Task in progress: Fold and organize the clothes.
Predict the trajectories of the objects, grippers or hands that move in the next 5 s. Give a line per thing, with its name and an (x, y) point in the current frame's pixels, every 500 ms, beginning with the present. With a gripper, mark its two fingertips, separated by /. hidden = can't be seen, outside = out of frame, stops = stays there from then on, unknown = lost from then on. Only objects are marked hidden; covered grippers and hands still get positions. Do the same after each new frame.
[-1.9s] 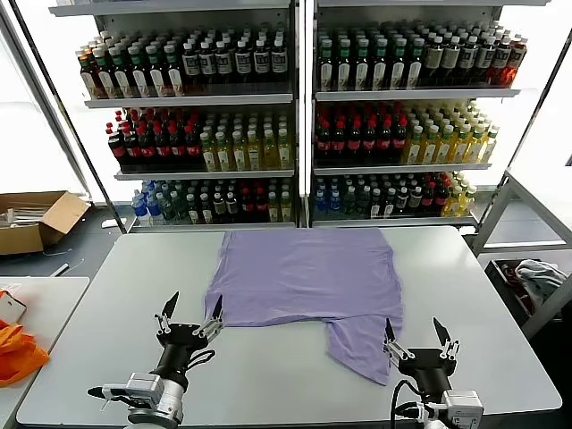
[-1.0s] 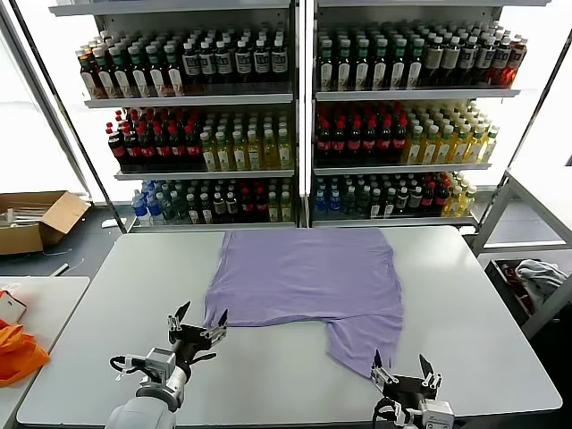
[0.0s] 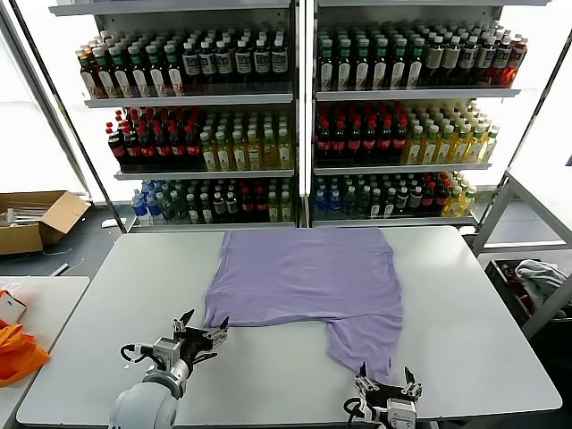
purple T-shirt: (314, 285) (314, 285) (314, 285) (315, 285) (316, 283) (312, 275) (308, 266) (307, 263) stops
robot's left gripper: (196, 309)/(229, 315) (194, 309)/(227, 315) (199, 317)/(227, 322) (218, 323)/(226, 325) (223, 316)/(225, 316) (221, 280)/(223, 280) (232, 261)/(234, 261) (233, 255)/(235, 255) (221, 259)/(235, 259) (210, 268)/(241, 269) (212, 270)/(242, 271)
robot's right gripper: (403, 372)/(363, 367) (399, 374)/(359, 369) (390, 376)/(361, 372) (384, 376)/(378, 375) (396, 346)/(393, 345) (401, 289)/(398, 289) (382, 260)/(379, 260) (373, 253)/(370, 253) (379, 253)/(360, 250) (412, 273)/(378, 267) (422, 287)/(388, 280)

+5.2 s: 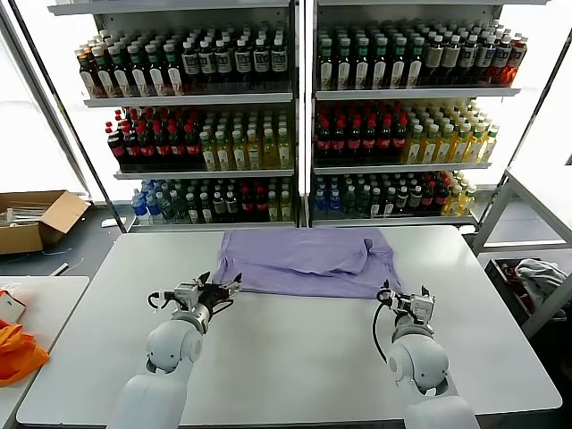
purple T-shirt: (307, 262) (307, 262) (309, 264) (309, 269) (309, 282) (309, 305) (307, 324) stops
robot's left gripper: (211, 271)/(242, 272) (207, 275)/(232, 276) (219, 285)/(227, 285) (220, 294)/(222, 294) (213, 300)/(215, 300) (200, 331)/(202, 332) (191, 353)/(198, 353) (177, 323)/(208, 324) (181, 279)/(219, 286) (200, 261)/(232, 270) (205, 262)/(234, 269)
robot's right gripper: (421, 291)/(387, 285) (408, 296)/(385, 292) (395, 306)/(392, 305) (393, 305)/(391, 305) (405, 313)/(402, 312) (411, 353)/(408, 353) (418, 366)/(403, 364) (442, 329)/(401, 323) (425, 267)/(384, 268) (404, 246)/(370, 250) (390, 243)/(359, 244)

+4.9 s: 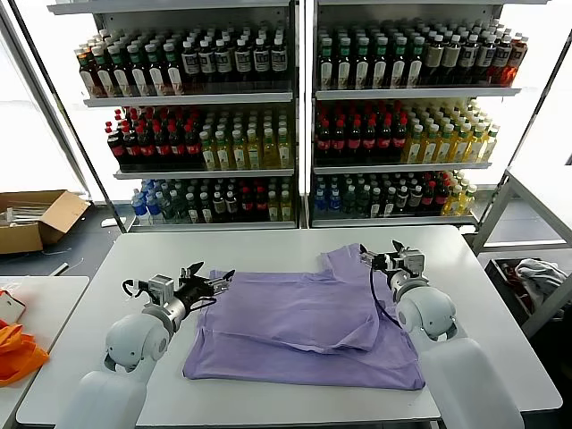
purple T-shirt: (307, 326) (307, 326) (307, 326) (308, 326) (309, 327) (309, 327) (309, 326) (309, 325) (308, 331) (307, 339) (306, 346)
robot's left gripper: (205, 262)/(235, 269) (206, 262)/(234, 268) (204, 264)/(232, 270) (207, 271)/(230, 276) (224, 278)/(231, 279) (230, 274)/(231, 274) (225, 263)/(226, 263) (224, 267)/(226, 267) (218, 277)/(220, 277) (214, 293)/(215, 293) (214, 315)/(216, 315)
robot's right gripper: (392, 243)/(361, 245) (379, 244)/(350, 245) (371, 250)/(343, 251) (371, 256)/(344, 257) (365, 261)/(353, 262) (360, 261)/(357, 262) (365, 245)/(363, 245) (376, 246)/(373, 246) (392, 261)/(389, 261) (396, 287)/(393, 287) (397, 318)/(395, 318)

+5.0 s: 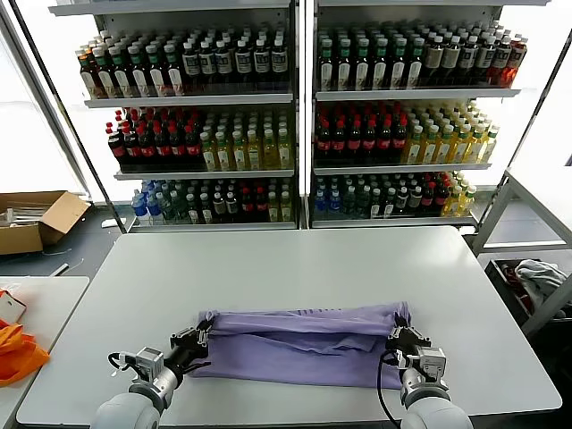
purple T-shirt: (306, 346) (307, 347) (307, 347) (307, 347) (307, 347) (307, 347) (305, 347) (267, 342) (228, 337) (189, 332) (203, 332)
robot's left gripper: (214, 315)/(216, 315) (213, 316)/(218, 318) (211, 307)/(236, 314) (195, 311)/(231, 316) (191, 319)/(226, 320) (197, 328)/(222, 329) (208, 330)/(213, 330) (174, 314)/(177, 314) (68, 286)/(71, 286) (137, 297)/(140, 297) (212, 313)/(214, 314)
robot's right gripper: (397, 318)/(395, 318) (394, 334)/(391, 334) (423, 329)/(397, 327) (452, 312)/(409, 308) (450, 309)/(407, 305) (448, 308)/(405, 304) (453, 305)/(409, 301) (448, 300)/(404, 295) (443, 295)/(399, 291) (445, 299)/(401, 294) (447, 312)/(402, 306)

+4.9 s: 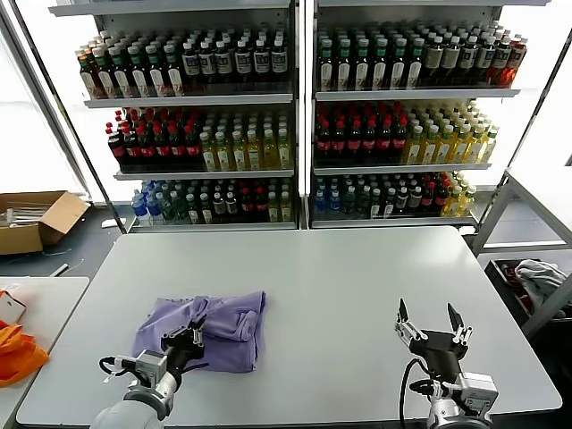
purple T-shirt: (202, 332) (209, 332) (217, 331) (217, 331) (217, 331) (217, 331) (218, 331) (218, 331) (197, 331) (176, 331) (190, 327)
robot's left gripper: (202, 313)/(204, 314) (237, 306)/(239, 307) (254, 305)/(264, 307) (239, 288)/(267, 287) (167, 292)/(202, 291) (153, 307)/(188, 308) (162, 319)/(194, 319) (179, 323)/(191, 323) (183, 325)/(186, 325) (138, 314)/(141, 314) (71, 272)/(74, 272)
robot's right gripper: (447, 309)/(402, 304) (450, 318)/(404, 312) (442, 321)/(397, 316) (430, 318)/(388, 313) (418, 311)/(377, 308) (419, 314)/(378, 311) (417, 317)/(376, 314) (420, 317)/(378, 314) (421, 312)/(378, 309) (418, 309)/(376, 307) (412, 310)/(371, 308)

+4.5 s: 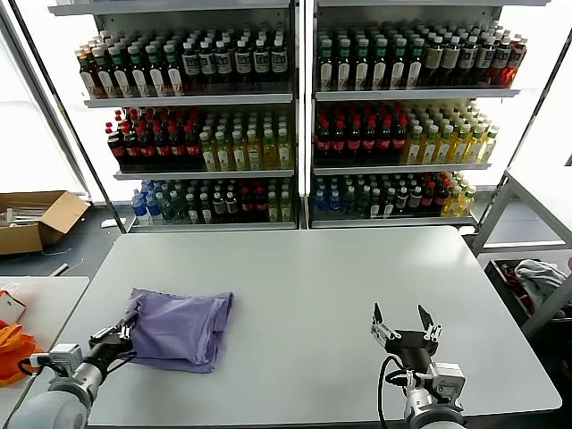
purple T-shirt: (176, 331) (190, 327) (204, 323) (219, 321) (238, 325) (246, 327) (246, 327) (246, 327) (256, 326) (295, 319) (316, 315)
robot's left gripper: (138, 314)/(141, 314) (71, 272)/(74, 272) (179, 287)/(183, 288) (259, 308)/(262, 309) (265, 285)/(288, 291) (216, 285)/(253, 291) (190, 292)/(227, 295) (185, 297)/(222, 299) (185, 296)/(222, 297) (189, 295)/(226, 296) (191, 300)/(229, 300)
robot's right gripper: (418, 309)/(376, 307) (412, 310)/(371, 308) (423, 321)/(380, 318) (418, 331)/(376, 327) (393, 333)/(354, 329) (344, 324)/(310, 316) (317, 330)/(286, 323) (300, 337)/(280, 333) (297, 329)/(294, 328) (350, 315)/(347, 315) (377, 292)/(354, 295)

